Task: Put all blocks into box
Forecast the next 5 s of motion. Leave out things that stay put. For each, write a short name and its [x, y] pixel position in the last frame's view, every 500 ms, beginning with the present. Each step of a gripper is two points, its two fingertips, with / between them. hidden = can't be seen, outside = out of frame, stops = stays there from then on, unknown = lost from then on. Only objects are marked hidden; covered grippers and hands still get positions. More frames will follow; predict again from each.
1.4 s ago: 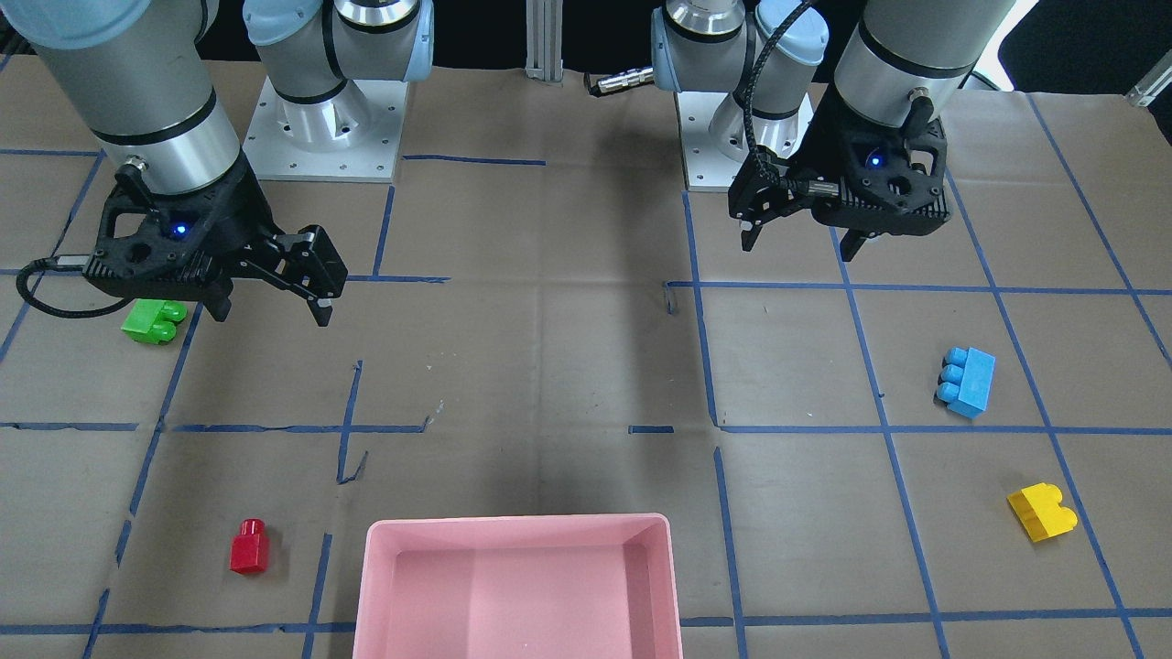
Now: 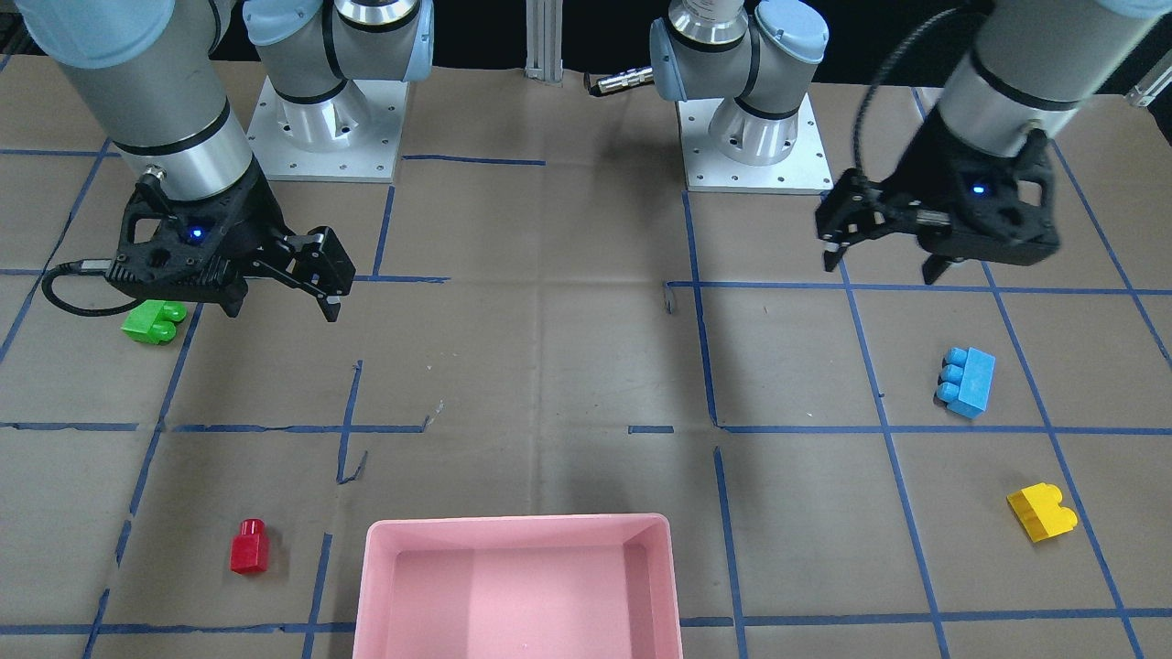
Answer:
blue block: [965, 381] [965, 381] [965, 381] [965, 381] [965, 381] [965, 383] [965, 386] [966, 387] [969, 389] [976, 390] [989, 389]
robot's left gripper: [919, 280]/[830, 268] [1087, 285]/[1002, 262] [1127, 288]/[1048, 250] [1086, 340]/[1015, 306] [1056, 405]/[989, 375] [1012, 420]/[953, 391] [994, 416]/[937, 388] [991, 408]/[937, 380] [987, 404]/[939, 378] [984, 402]/[945, 382] [990, 401]/[953, 382]
robot's right gripper: [333, 317]/[244, 312] [314, 314]/[222, 308] [277, 309]/[179, 298] [207, 313]/[107, 310] [175, 347]/[85, 350] [159, 333]/[82, 333] [174, 322]/[105, 316] [165, 314]/[101, 304] [172, 318]/[111, 308] [176, 316]/[115, 306] [183, 316]/[123, 306]

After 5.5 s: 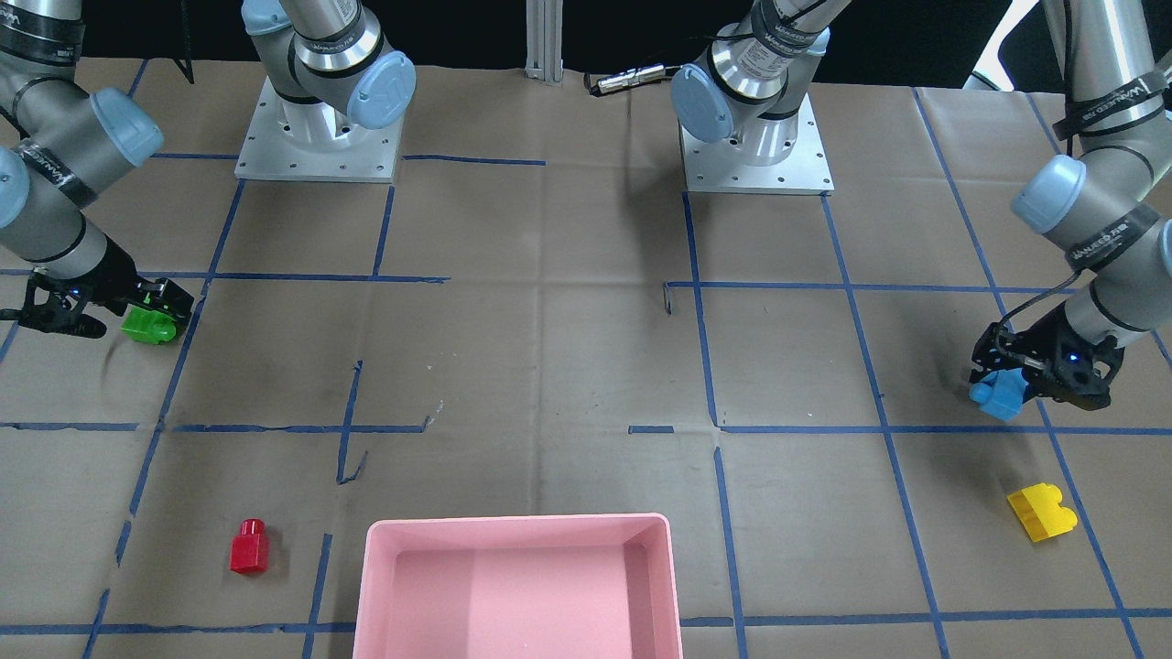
green block: [154, 322] [154, 322] [150, 322] [144, 322] [138, 322] [132, 317] [120, 328] [132, 353] [253, 431] [375, 509] [486, 578]
blue block: [1000, 388] [1060, 377] [980, 419] [820, 491] [659, 563] [589, 602] hidden hidden hidden hidden [628, 657]
robot's left gripper: [1016, 397]/[976, 378] [1089, 382]/[1040, 365] [1041, 413]/[985, 407] [881, 493]/[820, 496] [688, 572]/[627, 580] [616, 638]/[560, 647] [621, 648]/outside [673, 611]/[579, 627] [858, 562]/[759, 578] [1089, 540]/[1001, 557] outside/[1141, 529]
robot's right gripper: [187, 318]/[127, 309] [195, 315]/[136, 306] [192, 315]/[138, 307] [174, 315]/[156, 313] [162, 312]/[149, 310] [150, 304]/[143, 303] [128, 294]/[125, 294] [141, 333]/[137, 334] [277, 405]/[274, 406] [405, 518]/[401, 519] [467, 539]/[430, 553]

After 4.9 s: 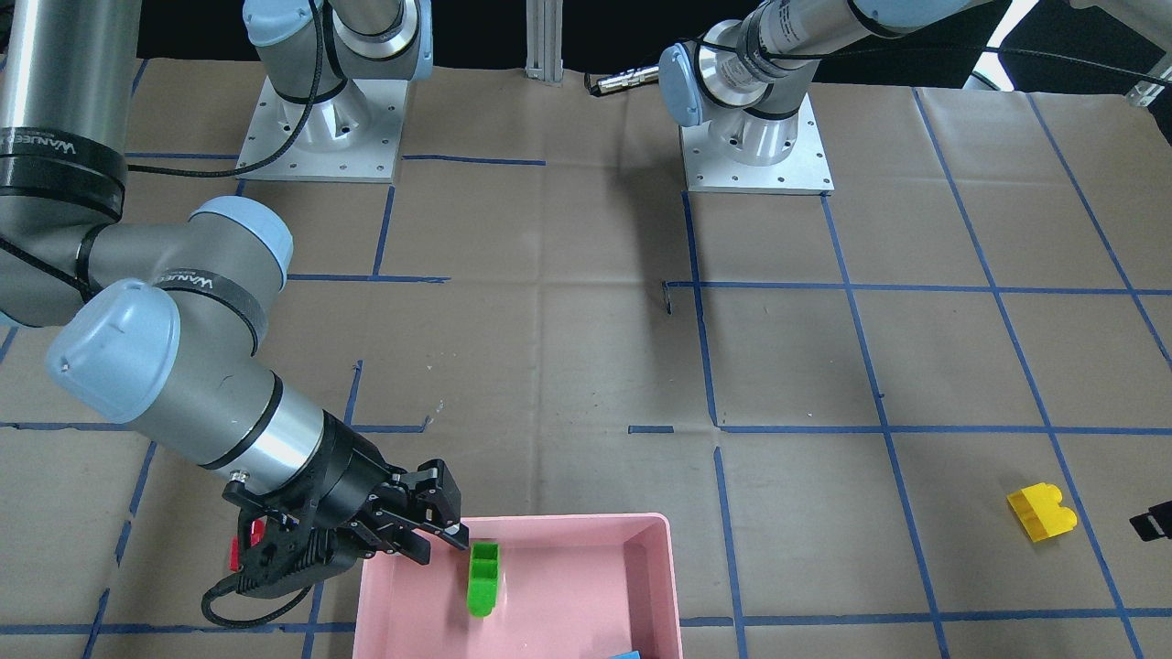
green block: [483, 578] [506, 572] [522, 567] stops
red block: [249, 546] [249, 546] [249, 546] [249, 546] [249, 546] [251, 546] [253, 546] [249, 545] [238, 544] [244, 542] [396, 530]
yellow block: [1042, 511] [1042, 511] [1042, 511] [1042, 511] [1042, 511] [1043, 512] [1045, 515] [1055, 523] [1072, 537] [1056, 555] [812, 585]
robot's left gripper: outside/[1135, 531] outside/[1116, 533] [1138, 500]/[1082, 524] [1097, 503]/[1045, 525] [1073, 501]/[1021, 522] [1058, 498]/[1008, 519] [1048, 504]/[1014, 516] [1083, 509]/[1047, 521] [1166, 507]/[1120, 517] [1077, 539]/[1015, 542] [821, 565]/[761, 566]
robot's right gripper: [464, 539]/[432, 551] [445, 508]/[366, 538] [306, 495]/[211, 522] [268, 508]/[179, 520] [276, 526]/[195, 530] [281, 547]/[204, 550] [288, 539]/[224, 541] [270, 528]/[242, 530] [250, 526]/[219, 528] [267, 517]/[238, 520] [419, 505]/[395, 507]

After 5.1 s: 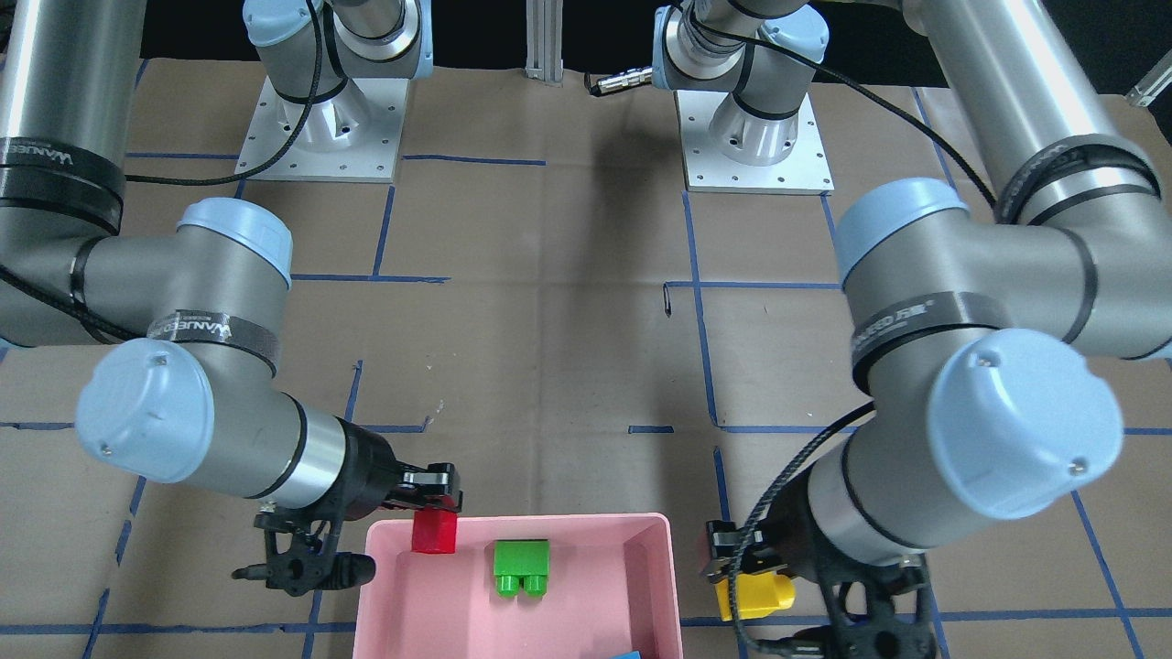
red block: [434, 527] [477, 574] [458, 615] [418, 643] stops
yellow block: [755, 591] [686, 622] [631, 638] [593, 638] [580, 612] [569, 593] stops
robot's left gripper: [780, 572]/[721, 573] [698, 604]/[641, 608] [647, 618]/[592, 625] [634, 622]/[566, 634] [713, 617]/[625, 631] [828, 484]/[736, 483] [862, 321]/[770, 310] [863, 267]/[770, 255] stops
robot's right gripper: [454, 502]/[431, 503] [520, 504]/[488, 504] [526, 503]/[459, 503] [428, 502]/[351, 506] [335, 446]/[242, 448] [364, 314]/[280, 316] [391, 223]/[306, 229] [375, 177]/[281, 180] [364, 183]/[273, 183] [345, 186]/[254, 183] [343, 186]/[252, 183]

